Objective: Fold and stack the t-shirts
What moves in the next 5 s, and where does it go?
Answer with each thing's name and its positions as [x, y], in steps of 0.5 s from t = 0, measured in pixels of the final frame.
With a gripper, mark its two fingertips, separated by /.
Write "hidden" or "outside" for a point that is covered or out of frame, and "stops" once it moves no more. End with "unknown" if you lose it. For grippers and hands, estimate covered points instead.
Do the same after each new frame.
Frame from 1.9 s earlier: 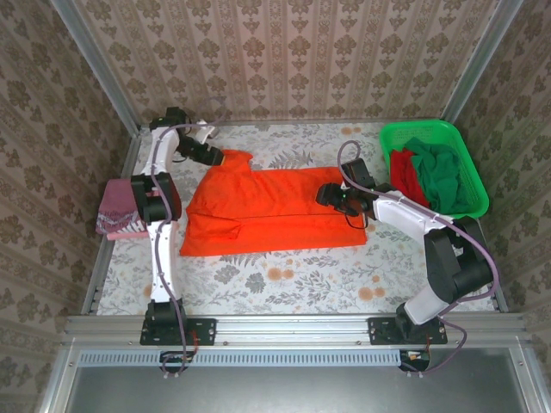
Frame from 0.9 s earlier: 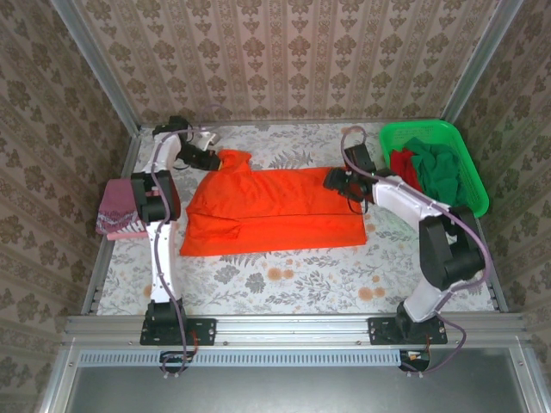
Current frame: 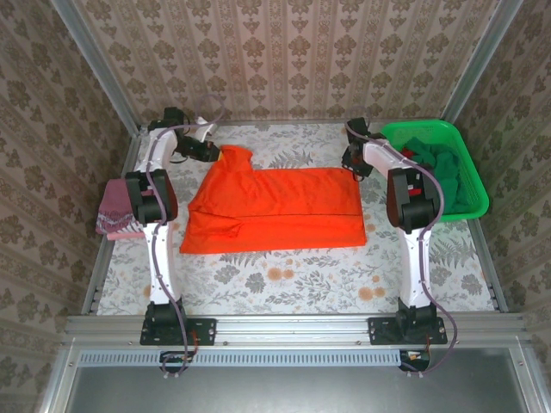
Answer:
orange t-shirt: [273, 206] [273, 205] [273, 208] [273, 211] [273, 215] [273, 218] [274, 221] [275, 223] [279, 220] [278, 223] [277, 226]
robot's left gripper: [221, 157]/[222, 157] [221, 154]/[222, 154] [219, 160]/[220, 160] [211, 171]/[212, 171] [208, 175]/[208, 175] [205, 185]/[205, 185] [202, 200]/[202, 200] [198, 205]/[199, 205] [197, 208]/[197, 208] [195, 211]/[195, 211] [195, 222]/[195, 223]
robot's right gripper: [353, 167]/[358, 170] [354, 167]/[355, 167] [356, 170]/[356, 170] [362, 179]/[362, 179] [367, 189]/[367, 189] [372, 200]/[372, 200] [372, 208]/[372, 208] [369, 197]/[369, 197] [374, 177]/[374, 177] [372, 185]/[372, 185] [372, 208]/[372, 208]

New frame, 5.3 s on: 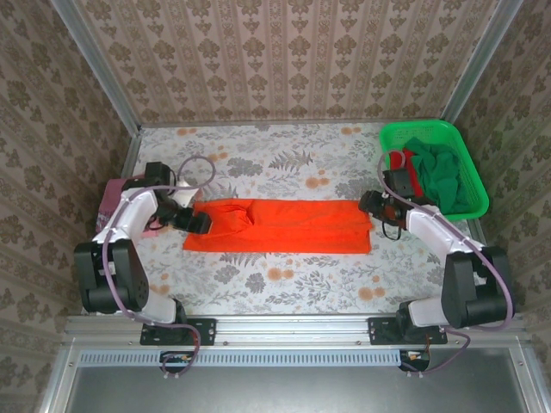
orange t-shirt: [277, 226] [277, 226] [275, 226] [270, 217] [260, 211] [258, 211] [258, 211] [258, 211] [264, 210] [279, 205] [286, 203]
robot's left gripper: [183, 223]/[207, 229] [218, 192]/[245, 192] [218, 227]/[246, 221] [217, 196]/[241, 188] [230, 160]/[252, 156] [238, 154]/[260, 150] [214, 162]/[241, 160] [205, 220]/[234, 220] [197, 224]/[226, 224] [209, 222]/[237, 225] [216, 220]/[242, 222]
robot's right gripper: [365, 204]/[381, 212] [316, 199]/[333, 201] [327, 198]/[342, 202] [326, 217]/[336, 220] [279, 249]/[290, 249] [290, 210]/[305, 212] [275, 170]/[288, 172] [256, 158]/[266, 161] [270, 161]/[271, 161] [309, 162]/[309, 162] [312, 162]/[325, 168]

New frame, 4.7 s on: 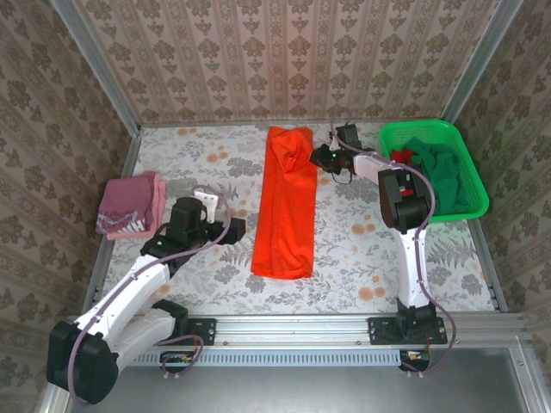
orange t-shirt: [286, 203] [286, 203] [286, 203] [286, 203] [286, 203] [288, 203] [288, 194] [288, 189] stops
robot's left gripper: [214, 217]/[241, 222] [215, 206]/[240, 210] [218, 194]/[234, 220] [223, 216]/[234, 246] [225, 217]/[235, 247] [226, 219]/[237, 249] stops
robot's right gripper: [311, 160]/[315, 162] [311, 173]/[330, 174] [274, 261]/[284, 237] [279, 281]/[282, 260] [279, 270]/[280, 266] [282, 258]/[282, 258] [288, 211]/[288, 210] [288, 195]/[288, 194] [289, 193]/[290, 192] [286, 197]/[290, 182] [278, 207]/[281, 187]

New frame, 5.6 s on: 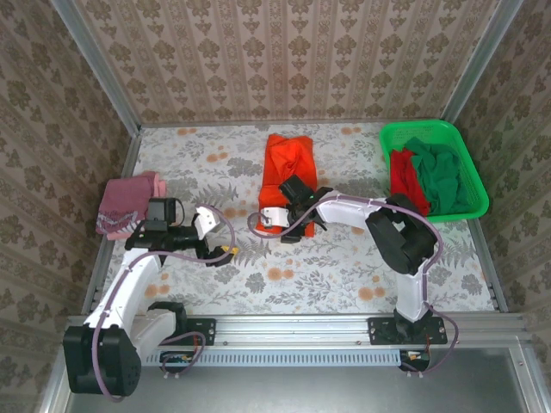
orange t-shirt: [288, 187] [293, 194] [301, 206] [308, 219] [310, 223] [309, 223] [309, 224] [309, 224] [310, 216] [309, 209] [309, 206]
robot's left gripper: [227, 221]/[237, 249] [223, 219]/[236, 245] [225, 212]/[248, 206] [264, 195]/[277, 189] [284, 198]/[292, 195] [278, 197]/[291, 192] [274, 193]/[284, 190] [278, 197]/[282, 196] stops
robot's right gripper: [283, 236]/[282, 221] [286, 226]/[286, 226] [297, 245]/[297, 244] [308, 255]/[308, 254] [310, 257]/[310, 257] [311, 257]/[311, 256] [311, 258]/[311, 257] [311, 258]/[311, 257] [311, 244]/[311, 243] [306, 202]/[306, 201] [305, 183]/[305, 183]

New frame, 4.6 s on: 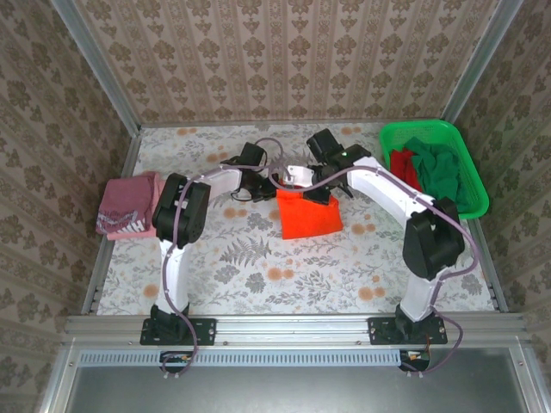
orange t-shirt: [308, 208] [309, 205] [309, 203] [309, 201] [311, 200] [310, 200] [309, 199] [306, 199] [302, 199] [297, 200] [291, 202]
robot's left gripper: [281, 197]/[281, 197] [281, 197]/[281, 197] [281, 197]/[281, 197] [281, 197]/[281, 197] [275, 196]/[285, 191] [267, 186]/[283, 179] [286, 191]/[286, 191] [279, 192]/[279, 192] [272, 192]/[272, 192] [261, 206]/[270, 202] [248, 197]/[270, 188]
robot's right gripper: [305, 196]/[305, 195] [306, 182]/[306, 182] [303, 180]/[303, 180] [300, 181]/[304, 168] [313, 171]/[329, 157] [324, 178]/[342, 176] [326, 174]/[339, 175] [326, 171]/[341, 175] [324, 175]/[340, 180] [319, 175]/[335, 179] [312, 194]/[316, 195]

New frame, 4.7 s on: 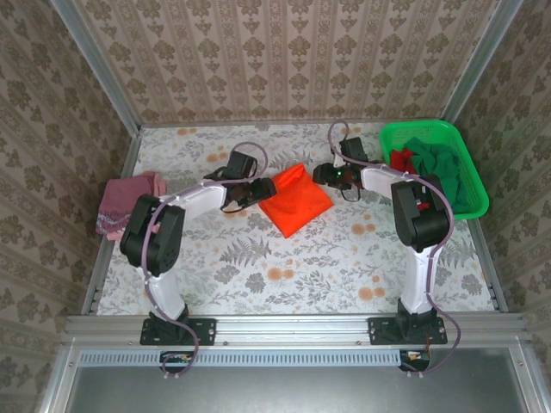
orange t-shirt: [294, 200] [289, 203] [284, 206] [283, 208] [284, 209] [284, 208] [267, 203] [224, 196] [176, 189] [137, 184] [133, 190]
robot's left gripper: [257, 199]/[272, 192] [244, 215]/[268, 204] [251, 215]/[268, 205] [256, 212]/[267, 206] [261, 211]/[272, 205] [269, 207]/[270, 207] [255, 201]/[256, 201] [210, 196]/[211, 196] [162, 192]/[163, 192] [127, 173]/[128, 173] [120, 180]/[121, 180]
robot's right gripper: [315, 178]/[327, 181] [305, 202]/[310, 203] [308, 185]/[322, 190] [299, 192]/[312, 197] [292, 202]/[299, 205] [290, 201]/[298, 205] [294, 191]/[316, 196] [264, 209]/[282, 196] [253, 210]/[269, 193] stops

